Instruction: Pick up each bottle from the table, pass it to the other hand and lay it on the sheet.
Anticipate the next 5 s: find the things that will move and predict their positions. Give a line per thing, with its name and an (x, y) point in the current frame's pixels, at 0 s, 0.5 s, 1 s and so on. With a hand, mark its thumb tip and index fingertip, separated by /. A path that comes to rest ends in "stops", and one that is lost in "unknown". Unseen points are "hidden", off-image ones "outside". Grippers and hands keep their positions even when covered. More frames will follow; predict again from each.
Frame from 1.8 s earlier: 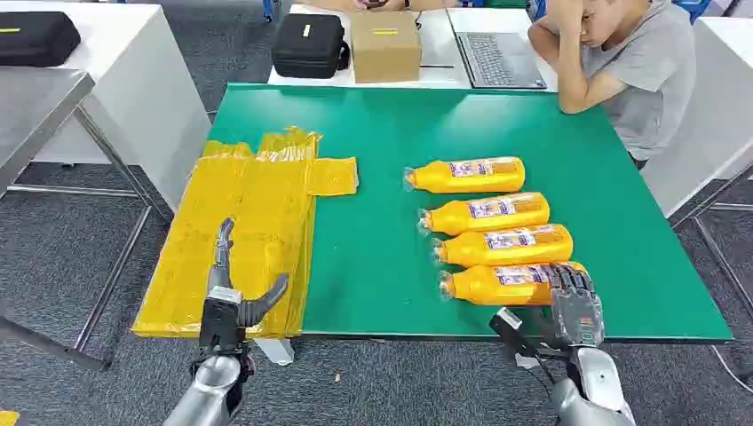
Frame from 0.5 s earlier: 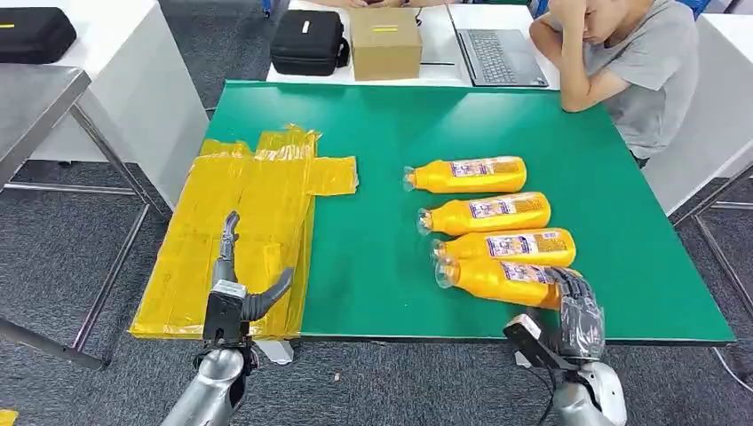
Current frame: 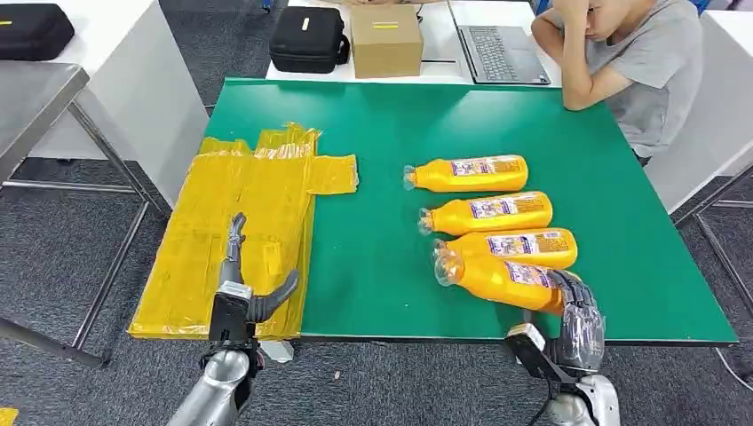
orange detergent bottle: (508, 280) (507, 265) (505, 250) (489, 235) (453, 223) (426, 213) (413, 203) (413, 197) (419, 193) (424, 188) (397, 187)
left robot hand: (295, 272)/(242, 214) (322, 281)/(275, 224) (328, 269)/(283, 211) (350, 263)/(308, 201) (377, 266)/(339, 197) (387, 257)/(350, 183) (399, 247)/(365, 170) (415, 255)/(382, 178) (425, 266)/(392, 191) (425, 268)/(395, 188) (421, 234)/(376, 152)
right robot hand: (527, 306)/(549, 272) (528, 295)/(557, 255) (517, 284)/(552, 246) (497, 269)/(534, 230) (464, 256)/(498, 215) (442, 245)/(473, 203) (433, 238)/(464, 192) (431, 231)/(464, 181) (432, 224)/(467, 172) (426, 219)/(466, 168) (410, 231)/(445, 179)

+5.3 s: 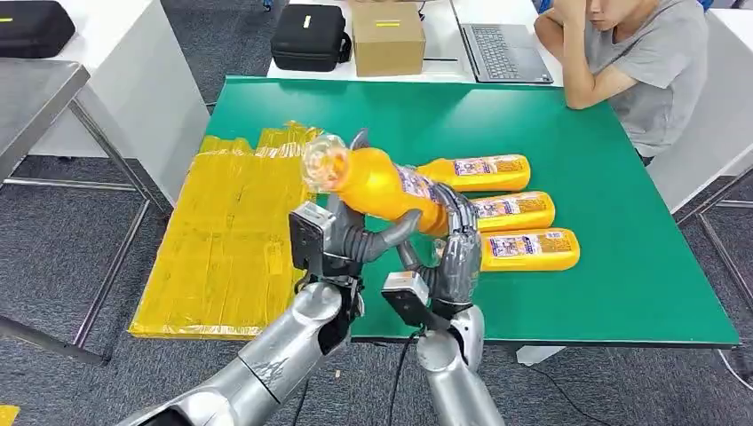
orange detergent bottle: (381, 186) (381, 181) (381, 184) (381, 191) (380, 199) (380, 207) (374, 210) (367, 212) (323, 208) (269, 202) (225, 197)
left robot hand: (419, 213)/(365, 131) (413, 204)/(373, 147) (412, 198)/(395, 154) (405, 195)/(386, 159) (398, 193)/(376, 164) (392, 191)/(366, 168) (381, 189)/(355, 168) (369, 186)/(345, 167) (325, 181)/(299, 164) (273, 174)/(244, 161) (232, 171)/(202, 157)
right robot hand: (401, 239)/(433, 186) (397, 240)/(429, 189) (400, 237)/(433, 188) (395, 242)/(436, 190) (389, 248)/(438, 191) (384, 253)/(441, 193) (382, 254)/(443, 196) (380, 255)/(444, 199) (382, 257)/(449, 203) (385, 259)/(455, 207) (389, 264)/(461, 213)

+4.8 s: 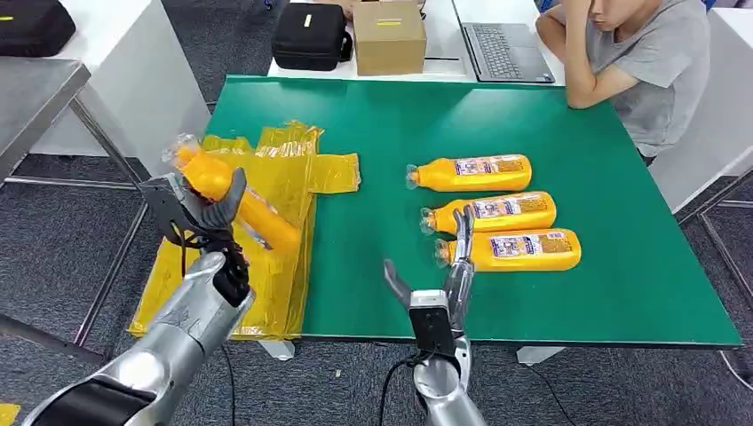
orange detergent bottle: (237, 198) (212, 195) (208, 187) (215, 182) (218, 181) (212, 191) (212, 208) (219, 234) (225, 246) (238, 251) (254, 258)
left robot hand: (241, 171)/(212, 159) (224, 170)/(190, 154) (227, 169)/(184, 148) (243, 175)/(191, 144) (246, 191)/(208, 150) (246, 205)/(229, 158) (251, 224)/(251, 174) (260, 247)/(266, 200) (268, 259)/(275, 212) (279, 268)/(288, 216) (293, 280)/(305, 220)
right robot hand: (387, 260)/(459, 209) (392, 268)/(463, 218) (396, 271)/(466, 223) (397, 272)/(467, 224) (397, 274)/(467, 225) (398, 273)/(469, 226) (400, 271)/(471, 225) (400, 271)/(470, 224) (399, 272)/(468, 224) (398, 274)/(466, 226) (397, 278)/(461, 229)

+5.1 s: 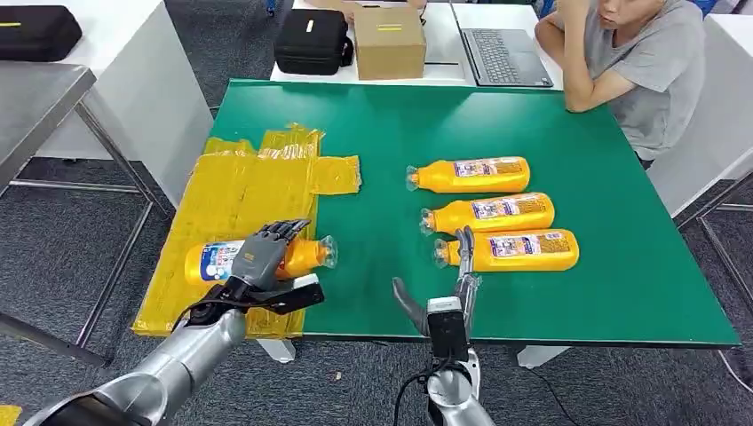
orange detergent bottle: (508, 251) (508, 251) (508, 251) (508, 251) (508, 251) (508, 251) (508, 251) (508, 251) (508, 251) (526, 275) (530, 304)
left robot hand: (295, 282)/(308, 221) (299, 291)/(306, 226) (306, 300)/(314, 237) (319, 302)/(322, 239) (333, 299)/(331, 233) (328, 288)/(312, 220) (314, 267)/(262, 202) (307, 257)/(249, 192) (292, 252)/(228, 198) (289, 246)/(222, 199) (300, 250)/(235, 195)
right robot hand: (397, 279)/(460, 229) (393, 281)/(458, 231) (392, 282)/(454, 233) (394, 283)/(457, 234) (399, 286)/(461, 238) (400, 286)/(465, 236) (404, 284)/(485, 229) (398, 300)/(472, 227) (447, 301)/(508, 247) (457, 312)/(504, 246) (409, 303)/(471, 245)
human hand on the left: outside outside outside outside outside outside outside outside (575, 80)/(564, 87) (465, 157)/(454, 167) (343, 259)/(328, 246)
human hand on the right: (585, 6)/(565, 0) (585, 6)/(565, 0) (585, 4)/(565, 0) (585, 4)/(565, 0) (591, 3)/(572, 0) (608, 2)/(592, 0) (611, 2)/(594, 0) (602, 2)/(585, 0) (555, 219)/(572, 239) (571, 251)/(589, 280) (575, 276)/(601, 308)

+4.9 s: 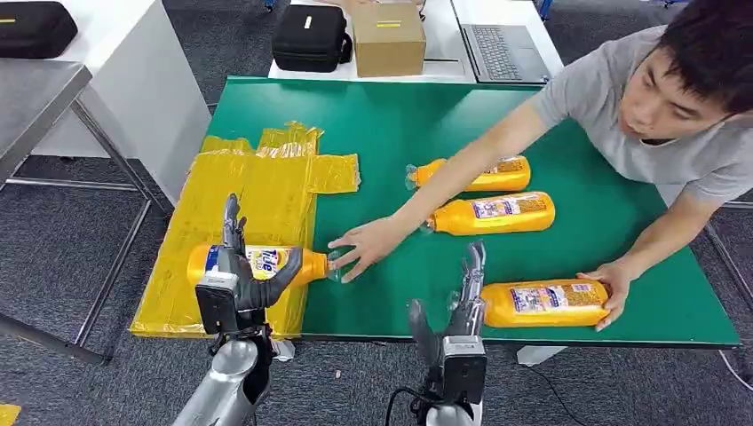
orange detergent bottle: (261, 266) (269, 180) (268, 163) (267, 146) (267, 139) stops
orange detergent bottle: (533, 304) (518, 305) (515, 306) stops
left robot hand: (298, 249)/(233, 195) (307, 252)/(245, 194) (312, 258)/(250, 195) (316, 264)/(256, 195) (316, 265)/(257, 195) (313, 262)/(256, 195) (309, 260)/(255, 194) (316, 264)/(265, 199) (321, 262)/(271, 198) stops
right robot hand: (414, 302)/(473, 245) (387, 304)/(462, 245) (414, 304)/(496, 248) (441, 305)/(529, 252) (471, 317)/(545, 261) (503, 338)/(550, 274) (535, 359)/(554, 287) (529, 348)/(540, 280) (530, 344)/(530, 281) stops
human hand on the left: (345, 279)/(329, 264) (338, 179)/(324, 177) (443, 138)/(431, 142) (548, 97)/(539, 108) (591, 78)/(583, 90) (591, 72)/(585, 84) (592, 66)/(586, 78) stops
human hand on the right: (578, 275)/(604, 307) (564, 278)/(589, 309) (578, 240)/(597, 265) (592, 202)/(604, 220) (594, 157)/(600, 171) (588, 107)/(588, 119) (581, 56)/(576, 67) stops

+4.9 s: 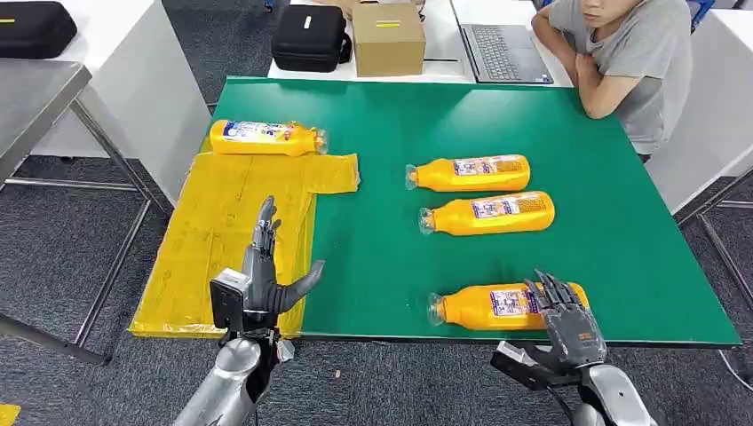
left robot hand: (322, 261)/(272, 197) (322, 260)/(272, 196) (327, 262)/(281, 197) (334, 265)/(296, 199) (341, 268)/(312, 201) (342, 267)/(312, 201) (342, 266)/(313, 200) (345, 270)/(314, 203) (346, 270)/(314, 205) (348, 271)/(317, 207) (351, 274)/(321, 208)
right robot hand: (525, 347)/(526, 281) (525, 345)/(525, 281) (523, 344)/(523, 280) (520, 343)/(520, 278) (518, 342)/(516, 275) (516, 341)/(515, 274) (514, 339)/(514, 272) (523, 333)/(523, 268) (536, 327)/(541, 262) stops

